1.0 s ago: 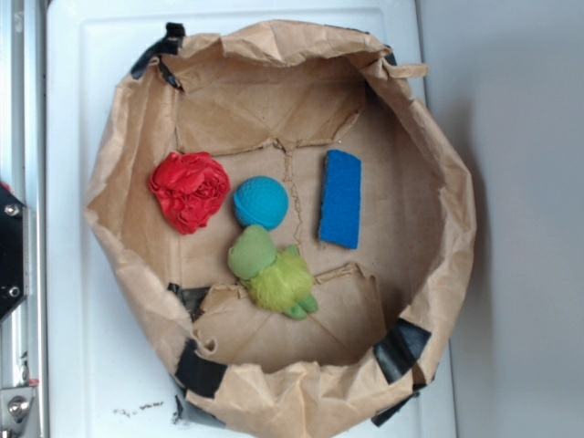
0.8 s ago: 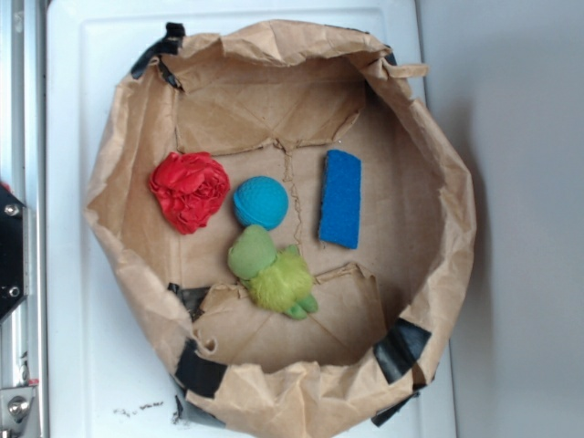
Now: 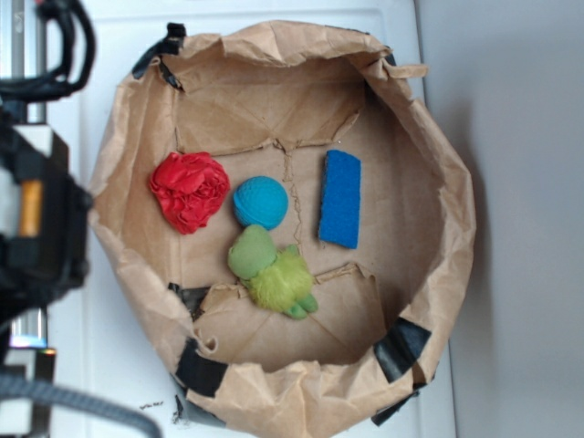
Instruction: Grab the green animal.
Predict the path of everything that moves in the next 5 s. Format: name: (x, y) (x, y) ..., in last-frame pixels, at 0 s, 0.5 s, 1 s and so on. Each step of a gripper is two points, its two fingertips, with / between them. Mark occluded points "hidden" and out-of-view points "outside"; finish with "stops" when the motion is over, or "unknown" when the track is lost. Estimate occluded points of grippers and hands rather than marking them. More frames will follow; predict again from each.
green plush animal: (272, 273) (272, 273) (272, 273) (272, 273) (272, 273) (272, 273) (272, 273) (273, 275) (277, 284) (289, 297) (297, 312)
blue dimpled ball: (261, 203) (261, 203) (261, 203) (261, 203) (261, 203) (261, 203) (261, 203) hidden (259, 211) (272, 218) hidden
robot's right gripper: (44, 227)/(33, 396) (90, 217)/(42, 375) (142, 219)/(101, 345) (178, 225)/(155, 341) (203, 234)/(179, 350) (310, 257)/(295, 381) (310, 196)/(292, 287) (253, 224)/(221, 304) (254, 277)/(222, 354) (275, 309)/(256, 364) (270, 322)/(259, 357)

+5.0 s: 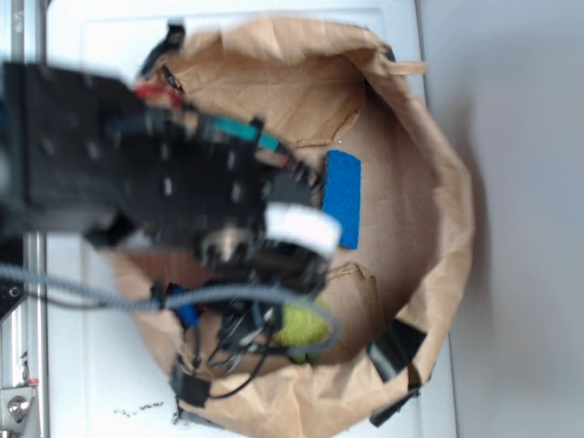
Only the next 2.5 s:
green plush animal: (297, 312) (297, 312) (297, 312) hidden (328, 318) (333, 249)
robot's right gripper: (270, 322)/(259, 357) (279, 293)/(264, 340) (294, 304)/(262, 388) (307, 341)/(274, 418) (288, 342)/(263, 402) (295, 245)/(273, 315)

